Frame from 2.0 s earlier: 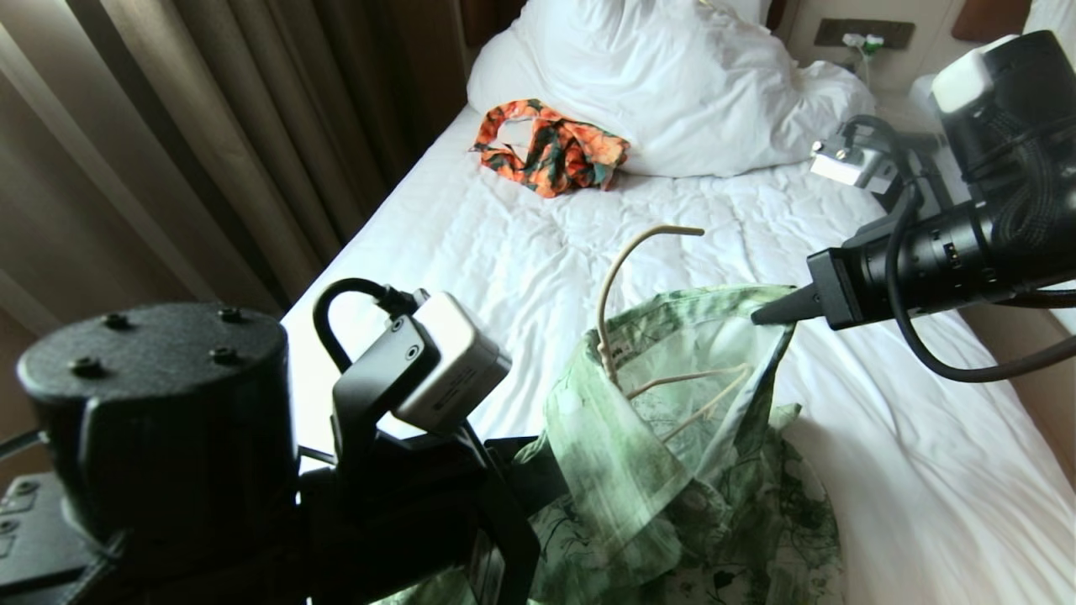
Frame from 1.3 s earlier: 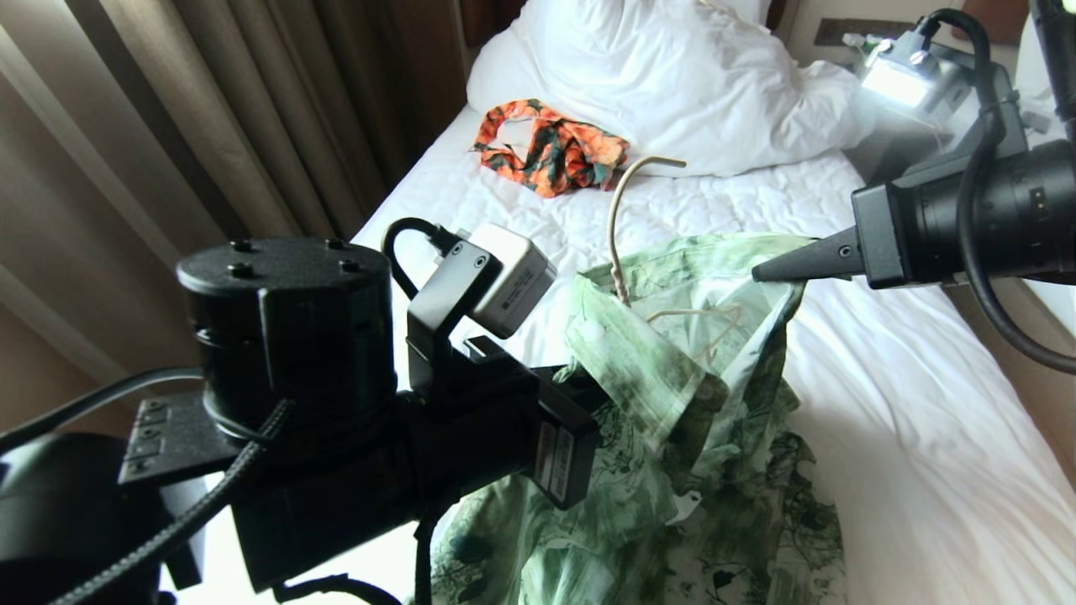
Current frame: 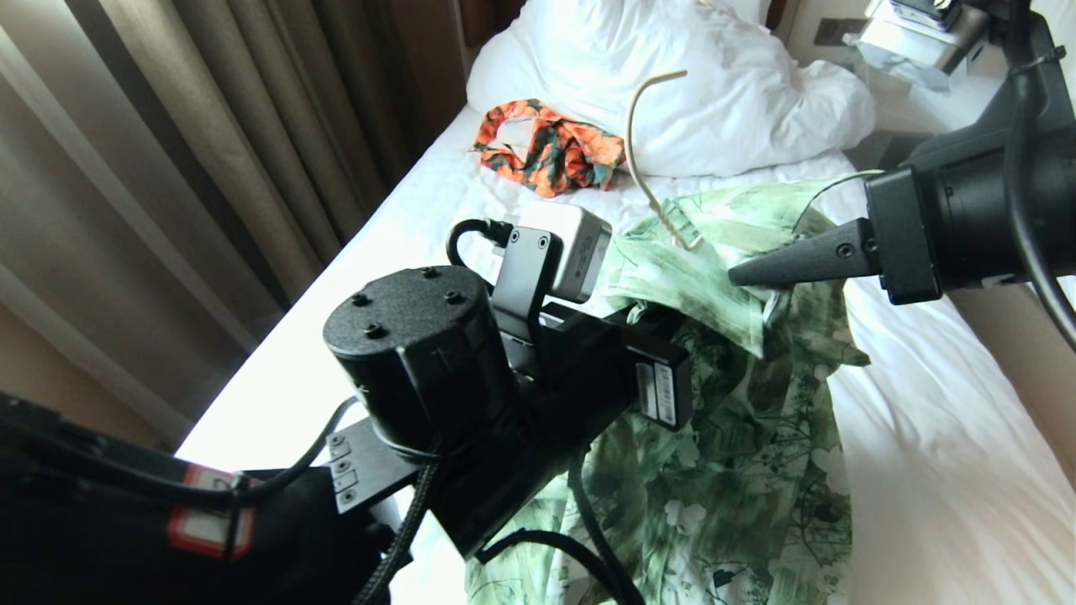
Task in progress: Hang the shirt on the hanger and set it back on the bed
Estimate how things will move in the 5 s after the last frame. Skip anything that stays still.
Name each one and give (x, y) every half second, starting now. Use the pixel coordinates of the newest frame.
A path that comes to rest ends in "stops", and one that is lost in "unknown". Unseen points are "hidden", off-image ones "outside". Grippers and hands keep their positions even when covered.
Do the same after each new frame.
green floral shirt: (686, 407) (665, 387) (644, 366) (647, 355) (695, 361) (744, 366) (777, 370) (784, 370) (799, 368) (824, 358) (823, 346)
beige wire hanger: (698, 261) (672, 220) (647, 179) (653, 160) (722, 186) (791, 211) (834, 222) (838, 208) (843, 205) (849, 225) (847, 214)
robot's left gripper: (661, 311) (666, 285) (648, 231) (641, 199) (728, 226) (794, 279) (818, 286) (816, 280) (825, 258) (820, 293) (812, 291)
robot's right gripper: (771, 268) (782, 289) (830, 299) (943, 182) (942, 100) (956, 39) (948, 109) (863, 108) (772, 96) (749, 97) (748, 96)

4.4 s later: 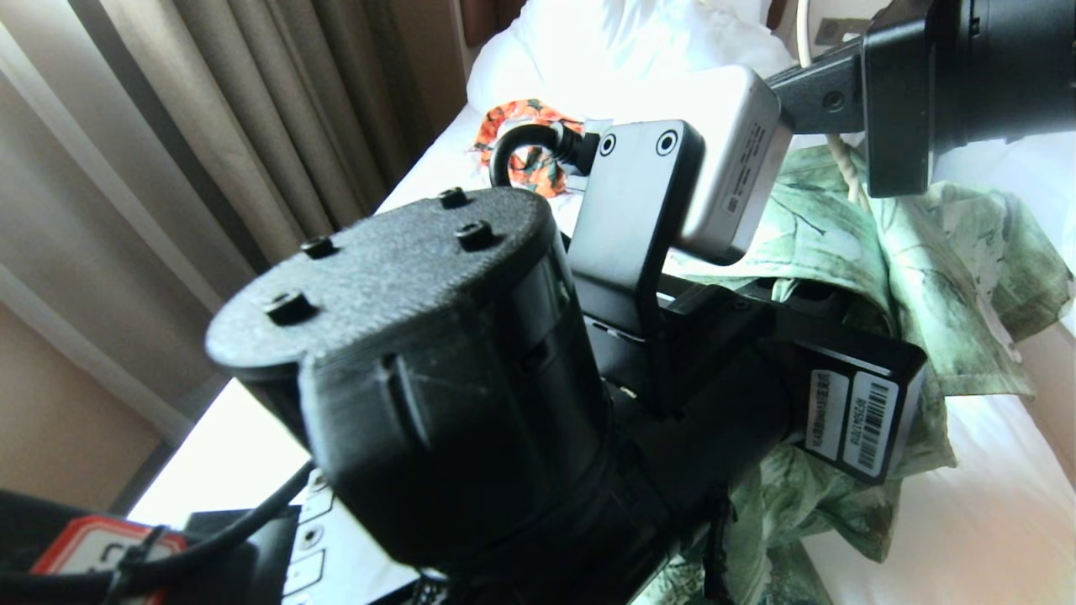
green floral shirt: (824, 361) (824, 346) (815, 353) (785, 374) (748, 395) (725, 395) (724, 395) (727, 385) (723, 365) (723, 339) (723, 314)
beige wire hanger: (849, 227) (849, 216) (832, 210) (821, 241) (807, 277) (796, 277) (792, 275) (799, 260) (799, 229) (791, 193) (783, 156)
robot's left gripper: (823, 294) (814, 293) (779, 279) (736, 304) (682, 284) (578, 290) (501, 281) (411, 286) (356, 292) (271, 299) (193, 314)
robot's right gripper: (750, 99) (748, 94) (752, 95) (755, 90) (749, 94) (759, 85) (769, 71) (786, 39) (797, 30) outside outside

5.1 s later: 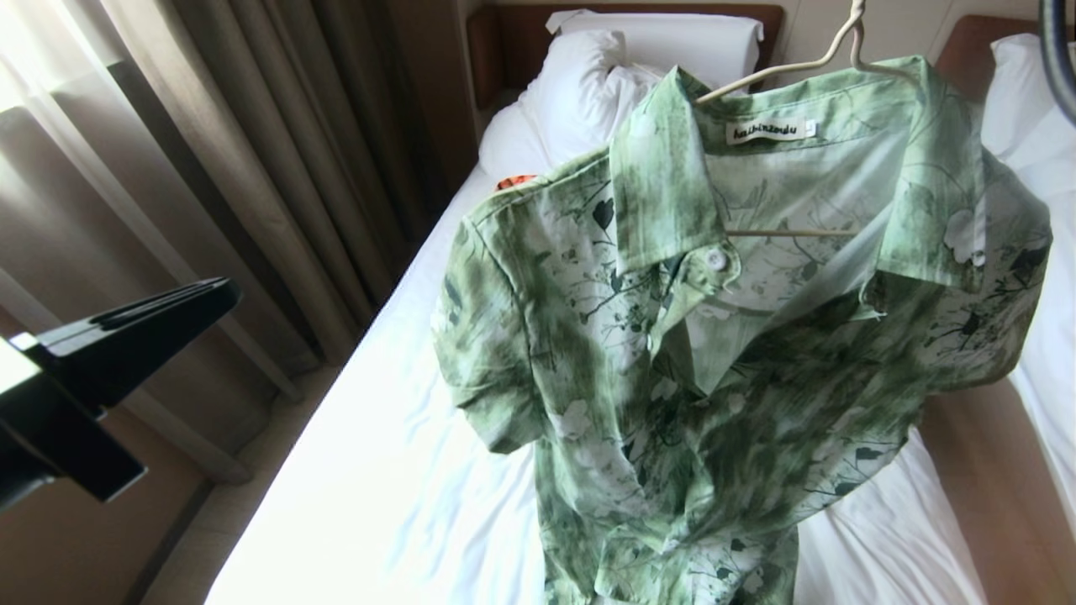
green floral shirt: (723, 311) (723, 298) (723, 286) (724, 276) (727, 276) (729, 292) (723, 305) (718, 318) (715, 330) stops
beige wire hanger: (782, 151) (772, 139) (763, 126) (757, 113) (757, 112) (753, 138) (735, 156) (716, 175) (701, 192) (698, 202) (700, 202)
robot's left gripper: (192, 314) (234, 315) (238, 353) (178, 378) (128, 396) (125, 401) (134, 394) (255, 308) (448, 274) (545, 282) (585, 275)
robot's right gripper: outside outside outside outside outside outside outside outside (697, 18) (684, 40) (689, 35)

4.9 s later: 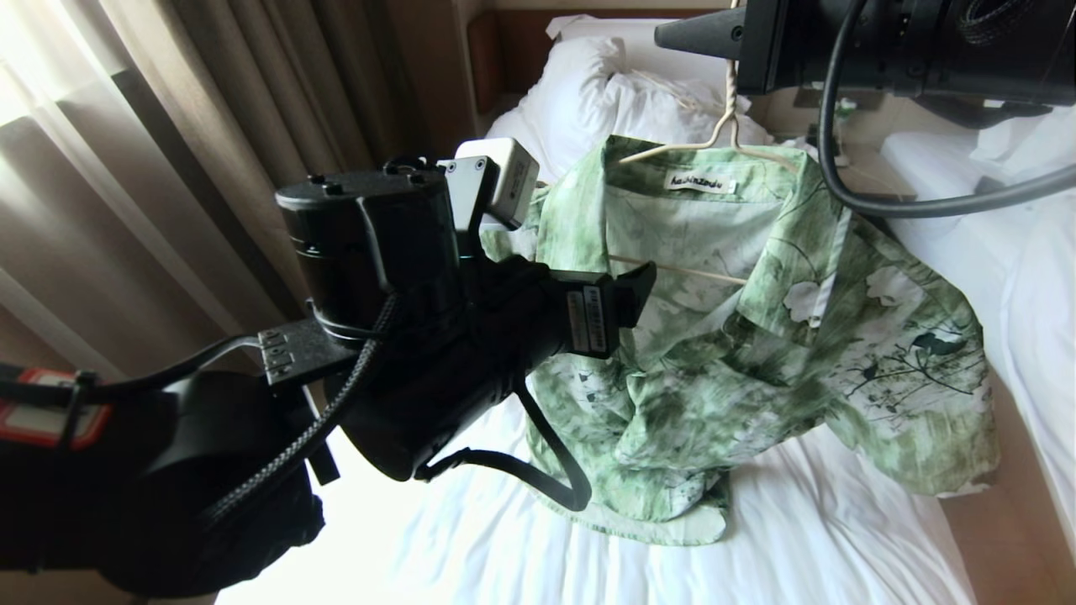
green floral shirt: (715, 336) (703, 336) (685, 335) (640, 329) (634, 340) (658, 393) (683, 445) (699, 481) stops
beige wire hanger: (699, 202) (701, 202) (697, 202) (661, 209) (647, 232) (647, 268) (647, 304) (656, 344) (683, 393) (710, 441) (726, 467)
robot's left gripper: (583, 276) (590, 262) (431, 239) (369, 244) (371, 251) (342, 269) (256, 321) (212, 374) (182, 374) (181, 381) (183, 383)
robot's right gripper: (689, 35) (701, 36) (711, 57) (693, 88) (672, 115) (651, 133) (634, 157) (669, 277) (708, 380) (702, 400) (705, 411)

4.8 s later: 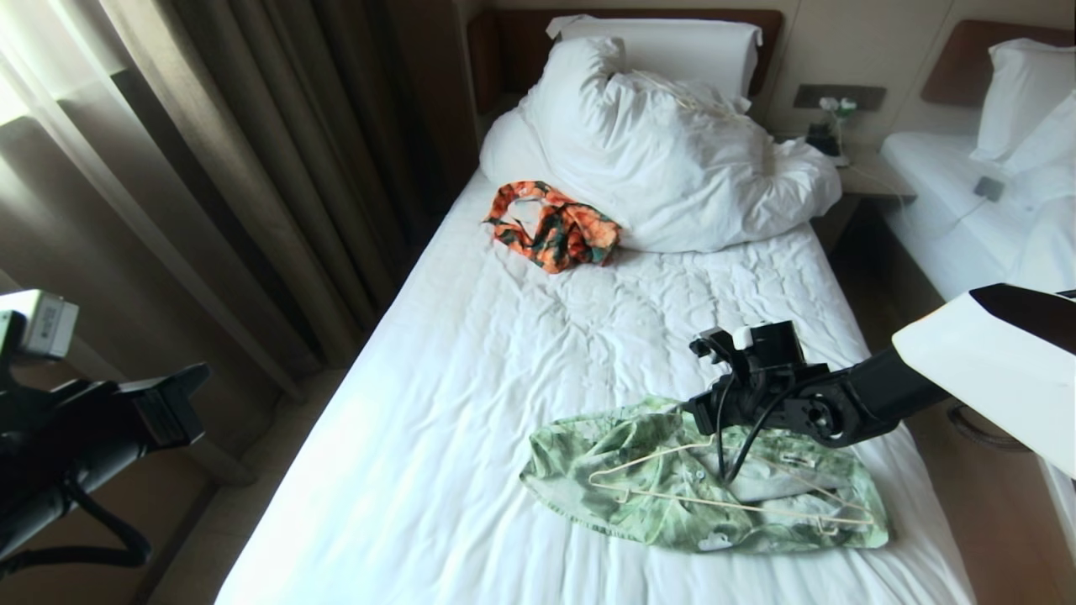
beige wire hanger: (726, 471) (726, 461) (756, 444) (777, 444) (776, 460) (766, 460) (757, 449) stops
robot's left gripper: (185, 383) (176, 390) (170, 393) (170, 394) (188, 406) (198, 402) (195, 405) (194, 411) (194, 410) (189, 396) (153, 387)
robot's right gripper: (701, 403) (720, 424) (756, 421) (781, 436) (793, 458) (779, 491) (772, 485) (754, 440) (766, 434) (828, 409) (885, 383)

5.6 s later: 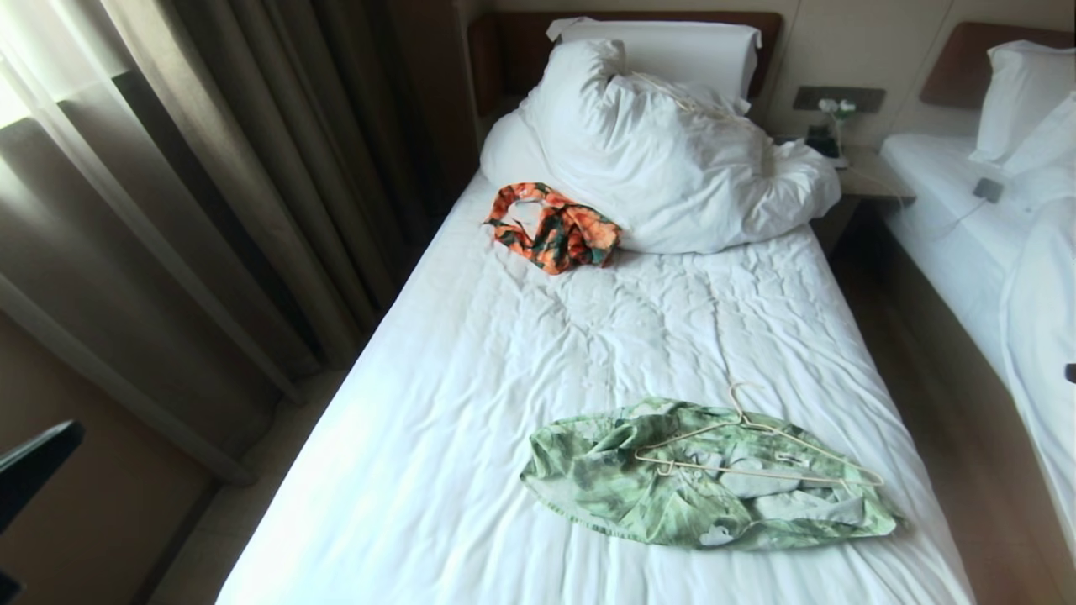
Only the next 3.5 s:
robot's left gripper: (45, 458) outside outside outside outside stops

